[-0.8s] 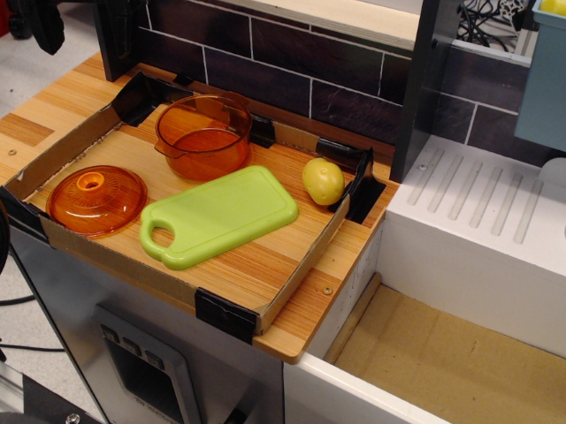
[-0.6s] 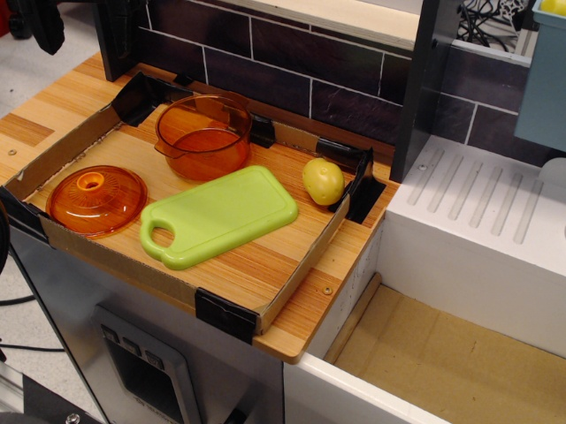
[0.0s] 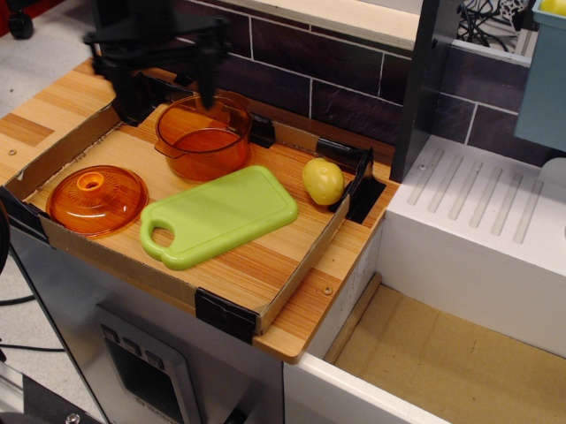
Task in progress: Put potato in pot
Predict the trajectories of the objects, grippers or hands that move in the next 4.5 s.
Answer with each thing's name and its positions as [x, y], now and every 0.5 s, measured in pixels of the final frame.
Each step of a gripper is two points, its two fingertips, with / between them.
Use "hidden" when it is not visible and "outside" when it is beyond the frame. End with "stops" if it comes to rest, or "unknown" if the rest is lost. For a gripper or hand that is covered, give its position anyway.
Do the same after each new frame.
yellow potato: [323, 181] [323, 181] [323, 181] [322, 178] [317, 160] [313, 142] [309, 125] [242, 88] [226, 111] [220, 128]
black robot gripper: [131, 116]/[208, 107] [158, 127]/[233, 107] [238, 150]/[303, 128] [302, 167]/[358, 143] [297, 161]/[348, 137] [292, 154]/[339, 131] [287, 148]/[329, 125] [226, 115]/[263, 94] [204, 124]/[245, 101] [194, 134]/[239, 108]

